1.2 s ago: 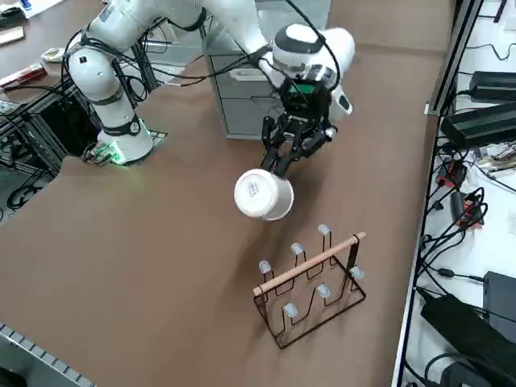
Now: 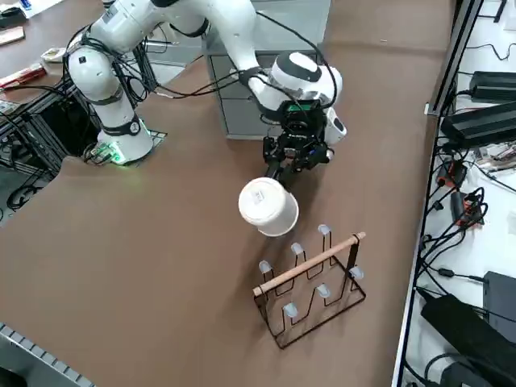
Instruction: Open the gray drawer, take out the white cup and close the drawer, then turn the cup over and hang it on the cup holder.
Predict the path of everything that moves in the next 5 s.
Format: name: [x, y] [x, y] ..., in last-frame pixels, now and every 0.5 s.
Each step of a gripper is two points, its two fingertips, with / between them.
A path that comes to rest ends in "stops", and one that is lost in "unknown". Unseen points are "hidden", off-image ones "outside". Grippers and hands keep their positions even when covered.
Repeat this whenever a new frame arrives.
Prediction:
white cup: [268, 206] [273, 214] [281, 222] [288, 228] [288, 232] [289, 236] [289, 240] [287, 245] [291, 253] [295, 261] [296, 263]
gripper: [279, 185]/[270, 183] [282, 190]/[273, 189] [288, 201]/[279, 200] [296, 205]/[287, 205] [297, 209]/[288, 209] [297, 213]/[289, 212] [295, 220]/[287, 219] [294, 223]/[285, 222] [303, 223]/[279, 222] [323, 211]/[281, 210] [329, 186]/[284, 184]

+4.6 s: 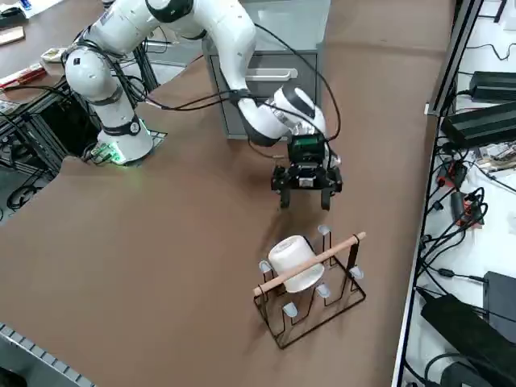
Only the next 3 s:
gripper: [327, 207]/[284, 205] [328, 179]/[282, 177] [314, 160]/[270, 158] [282, 149]/[248, 144] [250, 136]/[230, 123] [233, 117]/[228, 94] [240, 76]/[246, 53]

